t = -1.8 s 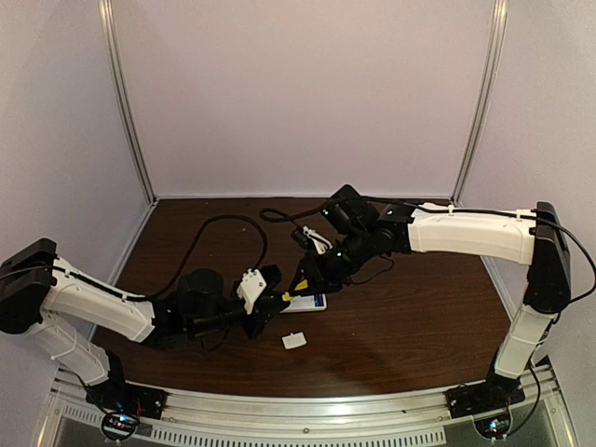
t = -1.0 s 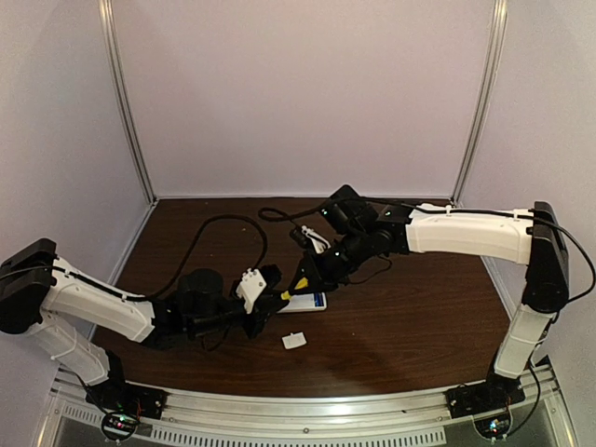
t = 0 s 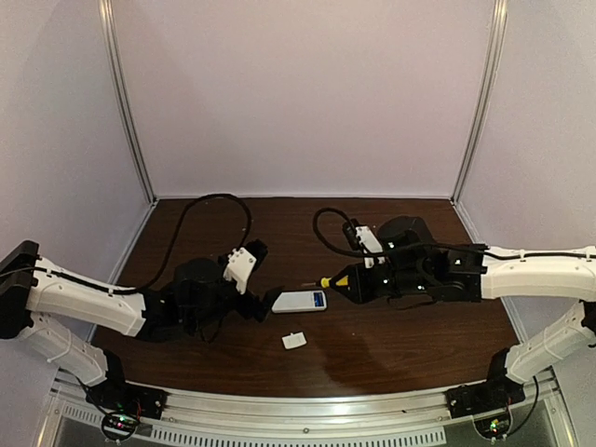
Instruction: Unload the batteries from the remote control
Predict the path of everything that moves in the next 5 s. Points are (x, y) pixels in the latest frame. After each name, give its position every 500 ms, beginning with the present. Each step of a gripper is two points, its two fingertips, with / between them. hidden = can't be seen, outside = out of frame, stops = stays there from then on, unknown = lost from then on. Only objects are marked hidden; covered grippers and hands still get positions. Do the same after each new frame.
yellow-handled screwdriver: (329, 282) (350, 280) (371, 277) (386, 274) stops
robot's left gripper: (252, 261)/(283, 288) (272, 261)/(289, 293) (278, 269)/(286, 294) (282, 286)/(287, 309) (289, 294)/(293, 317) (293, 299)/(299, 316) (295, 301)/(308, 316) (286, 298)/(308, 323) (283, 301)/(304, 327) (288, 297)/(307, 321) (296, 296)/(313, 317)
robot's right gripper: (331, 282)/(336, 281) (356, 285)/(360, 283) (383, 276)/(388, 274) (392, 277)/(396, 275) (392, 277)/(396, 275) (392, 278)/(396, 276) (393, 277)/(397, 275) (391, 280)/(395, 277) stops

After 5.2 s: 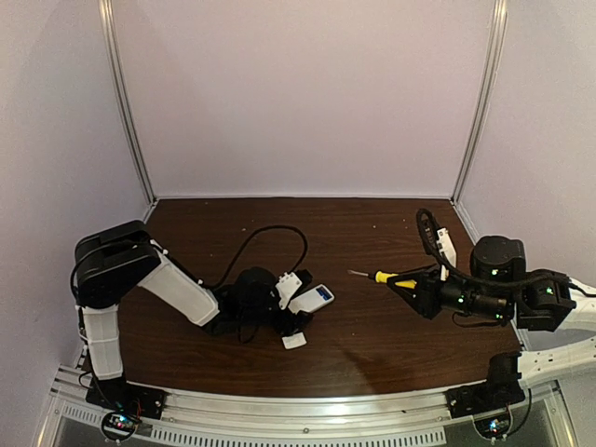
yellow-handled screwdriver: (384, 277) (384, 277) (383, 279) (381, 282) (379, 286) (365, 286) (346, 283) (351, 282) (356, 283) (354, 286) (348, 295)
white remote control: (307, 303) (308, 301) (302, 300) (286, 294) (277, 293) (278, 303) (282, 307) (287, 306) (287, 311) (287, 321) (296, 325)
robot's left gripper: (294, 296)/(311, 316) (298, 298)/(310, 312) (293, 301)/(304, 316) (273, 289)/(285, 307) (264, 290)/(277, 309) (259, 295)/(270, 315) (268, 299)/(277, 321) (277, 302)/(285, 326) (258, 312)/(267, 332) (282, 300)/(290, 322) (286, 320)/(288, 343)
robot's right gripper: (389, 281)/(393, 278) (389, 281)/(393, 278) (388, 282)/(392, 280) (385, 285)/(389, 282) (384, 290)/(388, 287) (371, 288)/(375, 285) (350, 287)/(355, 282) (356, 285)/(360, 280) (359, 285)/(363, 279) (358, 286)/(362, 279) (354, 299)/(357, 293)

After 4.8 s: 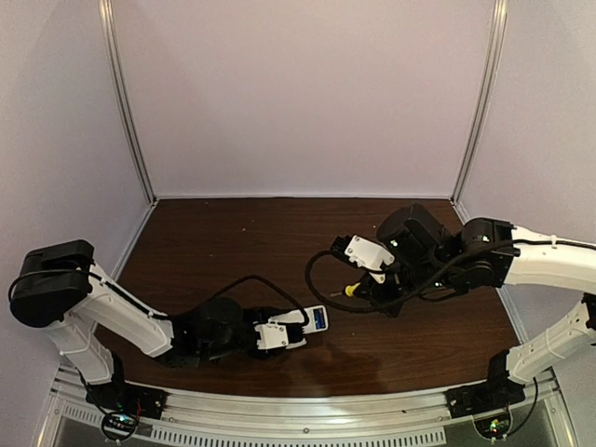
yellow-handled screwdriver: (353, 290) (343, 302) (333, 311) (330, 316) (328, 318) (327, 320) (327, 322) (326, 324) (326, 325) hidden hidden
white remote control: (298, 322) (293, 328) stops
robot's left gripper: (289, 311)/(293, 335) (285, 321)/(287, 344) stops
robot's right gripper: (356, 292)/(359, 285) (349, 309)/(351, 303) (335, 314)/(337, 307) (331, 321)/(334, 315) (329, 322)/(332, 315) (329, 321)/(332, 315) (330, 319)/(333, 313) (331, 319)/(333, 312) (328, 329)/(330, 322) (333, 324)/(334, 317) (331, 323)/(332, 315)

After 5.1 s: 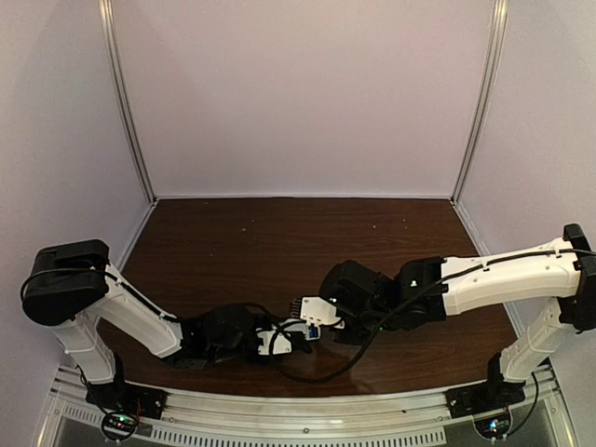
white remote control: (291, 331) (291, 331) (290, 331) (290, 330) (289, 329) (286, 328) (284, 326) (283, 325) stops
robot's left gripper: (286, 321)/(288, 343) (286, 321)/(288, 344) (286, 321)/(288, 343) (285, 320)/(288, 342) (284, 318)/(287, 341) (280, 316)/(284, 338) (278, 314)/(281, 336) stops
robot's right gripper: (331, 321)/(332, 314) (330, 321)/(330, 314) (329, 320)/(330, 313) (328, 320)/(328, 312) (323, 320)/(323, 313) (317, 318)/(318, 311) (314, 314)/(315, 307) (311, 310)/(313, 303) (311, 307)/(313, 300) stops

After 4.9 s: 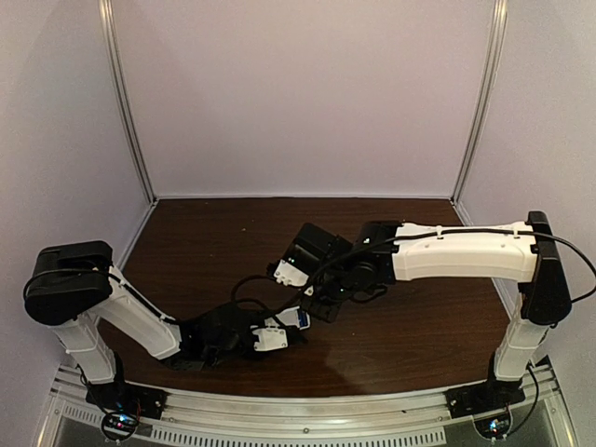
yellow-handled screwdriver: hidden hidden hidden hidden (316, 306) (316, 306) (320, 309) (326, 313) (340, 346) (347, 320) (368, 291)
white remote control: (281, 322) (281, 322) (281, 321) (281, 320) (280, 320) (280, 320) (282, 321) (284, 323) (277, 314) (281, 316) (301, 313)
robot's left gripper: (275, 312)/(279, 333) (275, 311)/(279, 333) (275, 311)/(279, 332) (275, 311)/(279, 332) (274, 310)/(278, 331) (274, 310)/(278, 331) (275, 311)/(279, 332) (277, 313)/(281, 334) (271, 305)/(276, 325) (272, 306)/(277, 328) (292, 301)/(300, 323)
robot's right gripper: (311, 305)/(313, 299) (312, 305)/(315, 299) (313, 306)/(317, 300) (315, 307)/(318, 302) (321, 313)/(325, 307) (323, 315)/(327, 309) (327, 318)/(330, 312) (332, 322)/(335, 317) (348, 355)/(351, 349) (351, 324)/(355, 318) (373, 295)/(378, 291)

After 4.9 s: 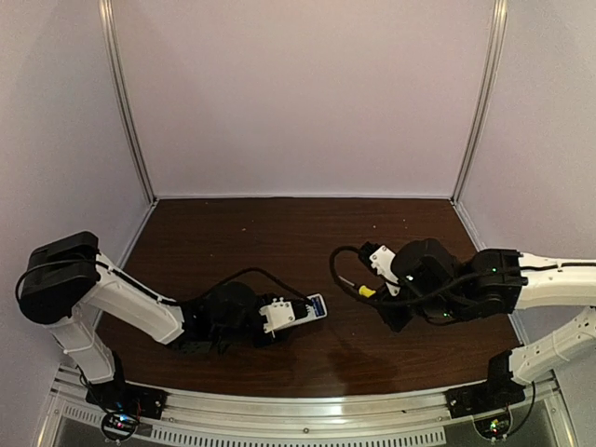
yellow-handled screwdriver: (367, 292) (375, 281) (377, 278) (376, 279) (372, 283) (348, 317) (333, 338) (324, 343) (321, 335) (318, 327) (318, 326)
white remote control: (299, 312) (311, 321) (321, 323) (320, 322) stops
robot's left gripper: (288, 303)/(295, 325) (307, 313)/(312, 334) (315, 314)/(319, 335) (311, 312)/(317, 335) (296, 301)/(307, 340) (292, 304)/(303, 347) (307, 321)/(311, 344) (316, 337)/(317, 341) (316, 330)/(316, 335) (315, 321)/(316, 325) (314, 320)/(315, 324)
robot's right gripper: (369, 300)/(375, 296) (379, 286)/(385, 282) (379, 288)/(384, 284) (379, 289)/(384, 285) (378, 290)/(384, 286) (355, 323)/(359, 319) (336, 349)/(339, 344) (329, 350)/(332, 345) (323, 333)/(338, 318) (318, 325)/(329, 318) (318, 323)/(322, 320)

